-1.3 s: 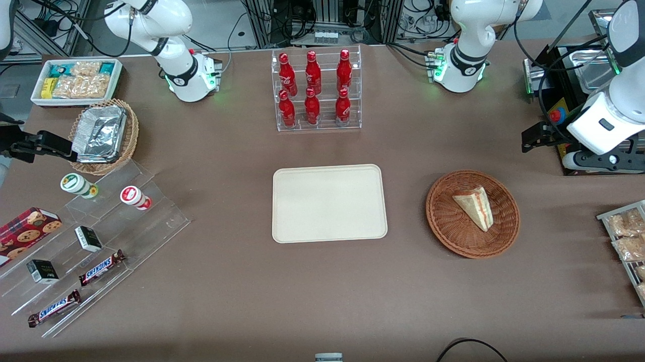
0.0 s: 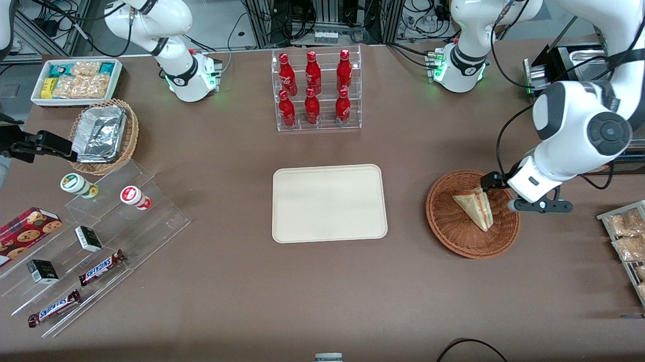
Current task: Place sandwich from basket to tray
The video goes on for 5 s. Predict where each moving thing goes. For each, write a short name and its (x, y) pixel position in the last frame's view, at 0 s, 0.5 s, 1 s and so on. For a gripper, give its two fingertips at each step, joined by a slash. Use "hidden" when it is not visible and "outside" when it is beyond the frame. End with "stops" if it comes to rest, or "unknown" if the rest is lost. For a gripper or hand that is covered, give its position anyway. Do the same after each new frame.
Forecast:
triangular sandwich: (475, 207) (475, 207) (475, 207) (475, 207) (475, 207) (472, 208) (469, 210) (465, 212) (414, 216) (363, 214) (334, 209)
gripper: (486, 189)/(518, 190) (477, 195)/(506, 194) (473, 200)/(497, 187) (470, 202)/(491, 186) (465, 204)/(485, 188) (468, 203)/(480, 193) (476, 201)/(480, 198) (463, 200)/(467, 198) (409, 201)/(414, 199) (360, 200)/(365, 199) (329, 196)/(333, 195)

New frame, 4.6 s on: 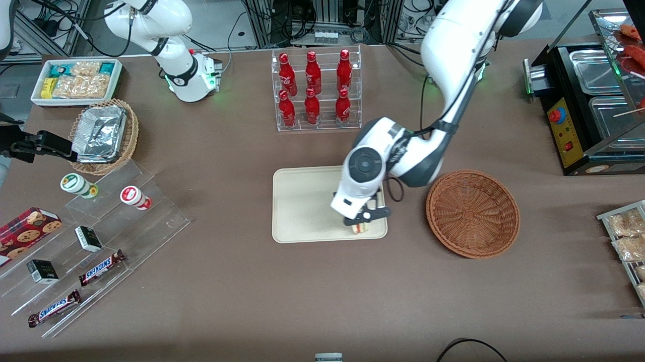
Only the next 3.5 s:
triangular sandwich: (356, 213) (330, 208) stops
gripper: (353, 199)/(358, 198) (327, 196)/(331, 194) (324, 196)/(328, 195) (319, 199)/(332, 195) (312, 199)/(340, 190) (353, 198)/(385, 191) (426, 197)/(462, 195) (478, 182)/(516, 184)

